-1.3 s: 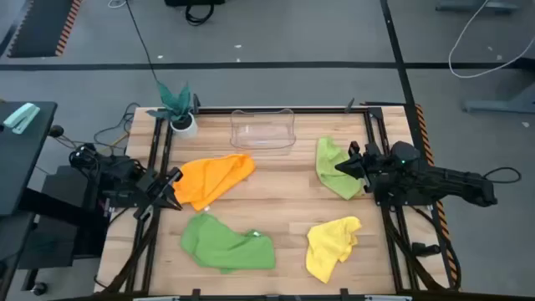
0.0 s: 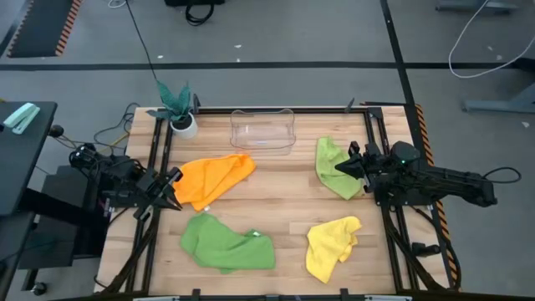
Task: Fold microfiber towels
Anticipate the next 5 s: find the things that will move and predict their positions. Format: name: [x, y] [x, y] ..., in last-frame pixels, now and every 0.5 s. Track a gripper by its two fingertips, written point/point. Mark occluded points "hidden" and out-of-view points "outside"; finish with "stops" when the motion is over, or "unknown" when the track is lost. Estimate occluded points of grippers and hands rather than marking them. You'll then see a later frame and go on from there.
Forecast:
robot's left gripper: [183, 209]/[182, 210] [183, 208]/[181, 211] [182, 208]/[181, 209] [182, 208]/[181, 209] [176, 202]/[175, 204] [194, 145]/[196, 146] [204, 149]/[205, 151] [208, 153]/[210, 155] stops
robot's right gripper: [335, 167]/[334, 166] [335, 167]/[334, 166] [335, 167]/[334, 166] [335, 158]/[335, 158] [335, 156]/[335, 156] [336, 143]/[336, 143] [337, 141]/[338, 139] [336, 139]/[340, 136] [330, 144]/[334, 141] stops

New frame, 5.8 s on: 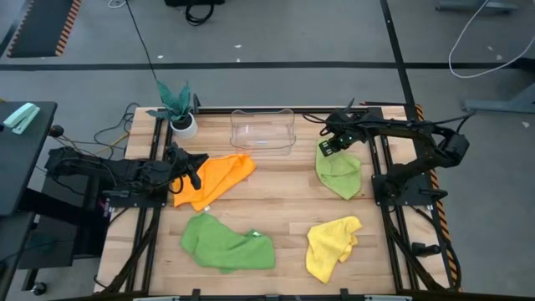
light green microfiber towel: [338, 169] [338, 169] [338, 169] [338, 169] [337, 169] [337, 169] [336, 169] [336, 168] [335, 168] [329, 173] [323, 178]
robot's left gripper: [208, 155]/[209, 156] [208, 155]/[209, 156] [208, 155]/[209, 156] [208, 155]/[209, 156] [208, 155]/[209, 156] [208, 155]/[209, 156] [208, 155]/[209, 156] [208, 155]/[209, 156] [208, 155]/[209, 156] [220, 153]/[222, 156] [246, 154]/[248, 158]
robot's right gripper: [333, 148]/[335, 147] [327, 138]/[330, 136] [327, 139]/[332, 136] [327, 141]/[331, 138] [323, 142]/[327, 140] [323, 142]/[326, 141] [324, 141]/[324, 140] [313, 136]/[313, 136] [312, 140]/[312, 140] [309, 158]/[309, 158] [308, 175]/[308, 175]

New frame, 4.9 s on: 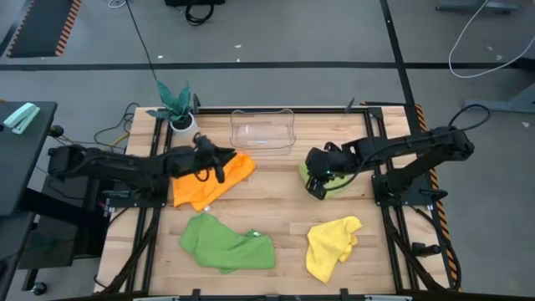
light green microfiber towel: [324, 177] [319, 180] [314, 184] [313, 185] [313, 185] [312, 186] [309, 186] [306, 188] [305, 187] [302, 186] [296, 185]
robot's left gripper: [238, 151]/[240, 155] [271, 167]/[271, 173] [287, 173]/[286, 180] [291, 171]/[290, 178] [293, 169]/[292, 176] [294, 170]/[293, 177] [294, 171]/[294, 177] [295, 174]/[295, 174] [294, 174]/[294, 175] [290, 172]/[290, 172] [278, 174]/[278, 174]
robot's right gripper: [309, 175]/[309, 175] [304, 175]/[304, 175] [303, 179]/[303, 179] [303, 179]/[303, 179] [303, 179]/[303, 179] [301, 178]/[301, 178] [299, 176]/[299, 176] [299, 176]/[299, 176] [310, 168]/[311, 167] [318, 162]/[320, 159] [316, 173]/[318, 167]

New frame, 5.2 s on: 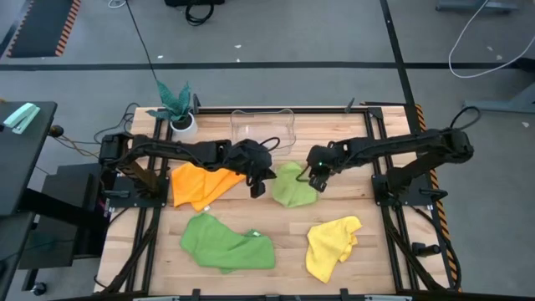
light green microfiber towel: [293, 186] [292, 186] [290, 187] [290, 187] [289, 187] [287, 187] [285, 188] [285, 189] [281, 188] [267, 189] [259, 193]
robot's left gripper: [276, 178]/[276, 178] [272, 186]/[272, 186] [270, 189]/[270, 189] [270, 188]/[270, 188] [269, 184]/[269, 184] [262, 191]/[262, 191] [258, 196]/[258, 196] [257, 190]/[257, 190] [263, 183]/[263, 183] [259, 178]/[259, 178] [259, 165]/[259, 165]
robot's right gripper: [313, 173]/[316, 168] [309, 170]/[311, 166] [306, 180]/[308, 176] [301, 175]/[301, 174] [305, 180]/[305, 180] [302, 170]/[303, 167] [301, 177]/[302, 173] [301, 185]/[301, 184] [302, 177]/[302, 177] [290, 164]/[290, 163] [291, 164]/[291, 161]

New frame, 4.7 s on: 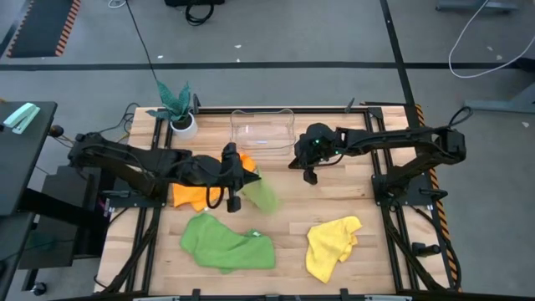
light green microfiber towel: [261, 191] [260, 192] [268, 183] [272, 190] [272, 196] [271, 203] [270, 207] [271, 197] [277, 191] [267, 223] [279, 189]
robot's left gripper: [261, 178]/[261, 178] [261, 163]/[261, 163] [268, 154]/[268, 154] [268, 178]/[268, 178] [256, 211]/[255, 211] [266, 185]/[266, 185] [262, 189]/[262, 189] [269, 167]/[269, 167] [270, 185]/[270, 185] [268, 195]/[268, 195] [281, 167]/[281, 167]
robot's right gripper: [289, 168]/[289, 166] [292, 164]/[292, 159] [288, 179]/[288, 174] [291, 171]/[291, 167] [291, 189]/[290, 183] [286, 184]/[285, 178] [287, 184]/[286, 179] [288, 182]/[287, 177] [295, 167]/[295, 163] [299, 178]/[296, 175] [287, 172]/[286, 168]

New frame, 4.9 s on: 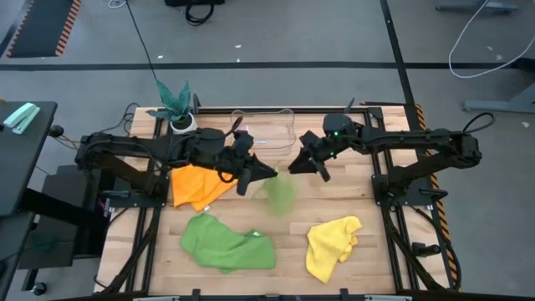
light green microfiber towel: [279, 192] [280, 175] [281, 145] [279, 141] [279, 140] [279, 136] [287, 143] [294, 149] [301, 155] [314, 156] [312, 144]
robot's left gripper: [279, 173]/[279, 173] [284, 138]/[284, 138] [284, 112]/[284, 112] [284, 110]/[284, 110] [285, 109]/[285, 109] [286, 109]/[286, 109] [285, 108]/[285, 108] [286, 116]/[286, 116] [284, 131]/[284, 131] [290, 132]/[290, 132] [290, 120]/[290, 120]
robot's right gripper: [289, 172]/[287, 169] [294, 146]/[294, 145] [285, 152]/[286, 150] [277, 151]/[281, 147] [275, 149]/[279, 146] [275, 144]/[277, 142] [282, 152]/[282, 152] [321, 153]/[321, 153] [337, 155]/[337, 155] [350, 135]/[350, 135] [352, 124]/[352, 124]

